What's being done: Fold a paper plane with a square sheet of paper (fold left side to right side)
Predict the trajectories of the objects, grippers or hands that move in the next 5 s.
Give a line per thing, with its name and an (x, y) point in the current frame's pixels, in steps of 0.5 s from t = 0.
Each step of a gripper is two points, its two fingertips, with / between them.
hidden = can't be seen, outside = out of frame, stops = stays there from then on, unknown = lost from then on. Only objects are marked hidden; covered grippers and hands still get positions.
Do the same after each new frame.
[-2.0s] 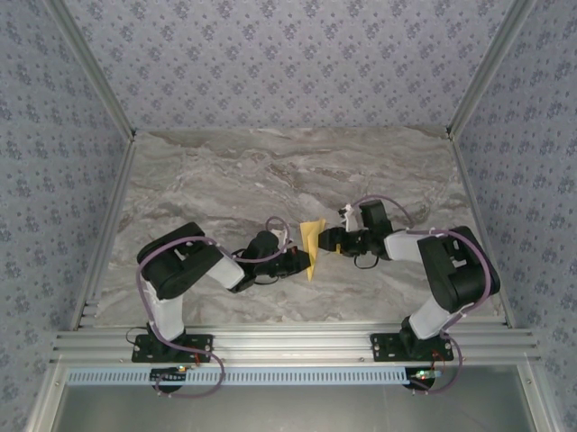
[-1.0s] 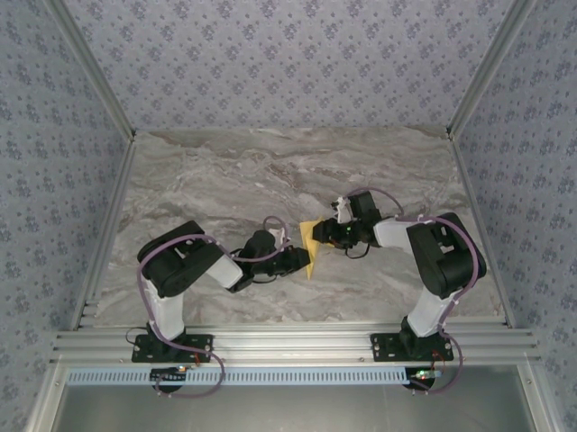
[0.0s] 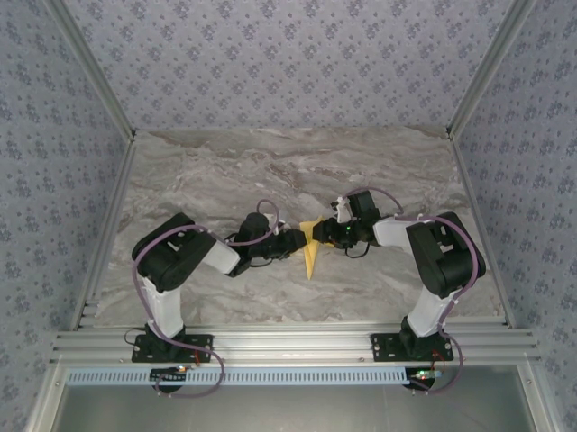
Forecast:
robot's right gripper: (310, 237)/(319, 241) (310, 237)/(319, 241) (313, 227)/(326, 234) (308, 222)/(322, 229) (305, 222)/(320, 229) (305, 223)/(320, 230) (304, 224)/(320, 230) (304, 224)/(320, 230) (307, 223)/(323, 229) (308, 224)/(318, 227) (312, 226)/(325, 230)

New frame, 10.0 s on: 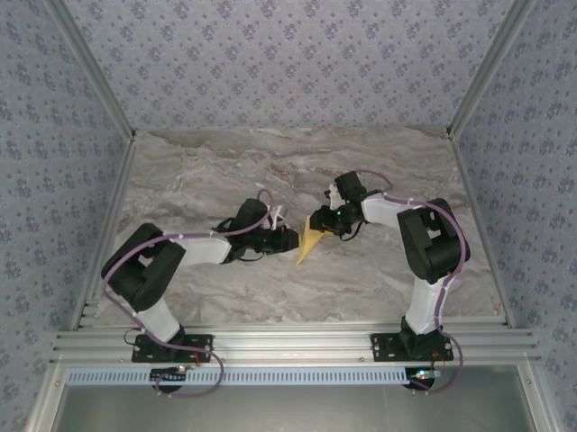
robot's left gripper: (299, 243)/(301, 243) (315, 247)/(318, 246) (309, 253)/(313, 253) (307, 256)/(311, 255) stops
robot's right gripper: (312, 228)/(322, 231) (312, 228)/(322, 231) (312, 228)/(322, 231) (312, 228)/(322, 231) (312, 228)/(322, 231) (317, 221)/(324, 223) (306, 235)/(312, 236) (307, 240)/(312, 241) (312, 233)/(317, 235) (315, 227)/(320, 229) (325, 215)/(331, 217)

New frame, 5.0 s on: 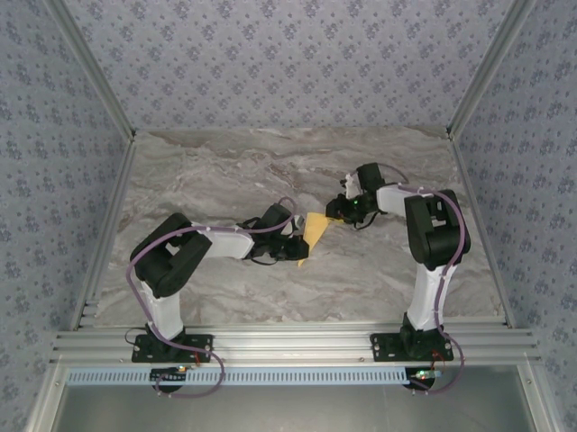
yellow folded paper: (313, 232) (314, 230) (314, 230) (311, 234) (307, 238) (308, 239) (308, 239) (307, 239) stops
robot's left gripper: (306, 255)/(307, 255) (306, 255)/(307, 255) (306, 255)/(307, 255) (304, 256)/(306, 256) (297, 260)/(304, 260) (290, 247)/(301, 245) (307, 243)/(320, 246) (303, 249)/(312, 252) (298, 249)/(300, 249) (297, 247)/(298, 247) (294, 250)/(294, 250)
robot's right gripper: (325, 215)/(330, 217) (333, 206)/(339, 208) (317, 215)/(324, 217) (317, 219)/(323, 221) (325, 208)/(332, 211) (328, 215)/(337, 218) (330, 215)/(341, 217) (334, 217)/(344, 220) (332, 218)/(343, 221) (325, 219)/(334, 222) (312, 220)/(322, 222)

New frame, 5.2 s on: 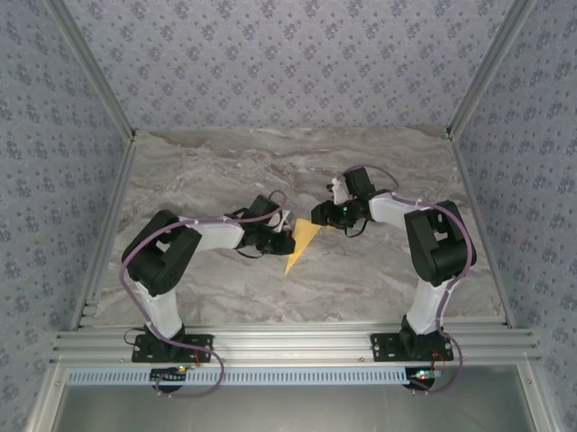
robot's right gripper: (310, 221)/(320, 223) (306, 221)/(317, 223) (301, 230)/(312, 231) (306, 232)/(317, 233) (310, 221)/(321, 222) (306, 220)/(317, 222) (306, 224)/(317, 225) (310, 225)/(322, 226) (317, 223)/(329, 224) (319, 219)/(331, 220) (301, 227)/(312, 228)

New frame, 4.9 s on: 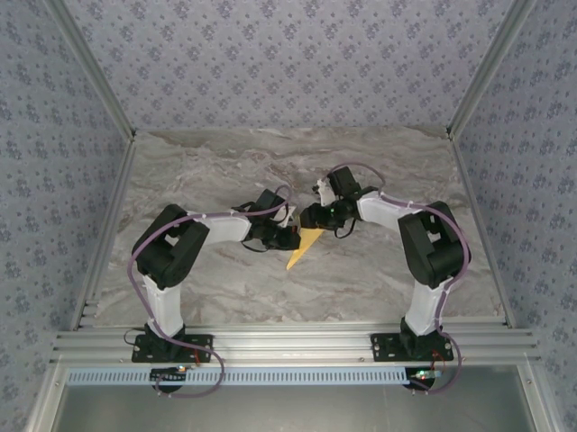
robot's left gripper: (298, 247)/(298, 247) (298, 248)/(299, 248) (292, 251)/(296, 251) (298, 259)/(302, 259) (298, 262)/(301, 261) (297, 264)/(300, 263) (295, 265)/(298, 265) (289, 271)/(292, 271) (301, 253)/(305, 253) (304, 257)/(307, 257) (291, 270)/(295, 270)

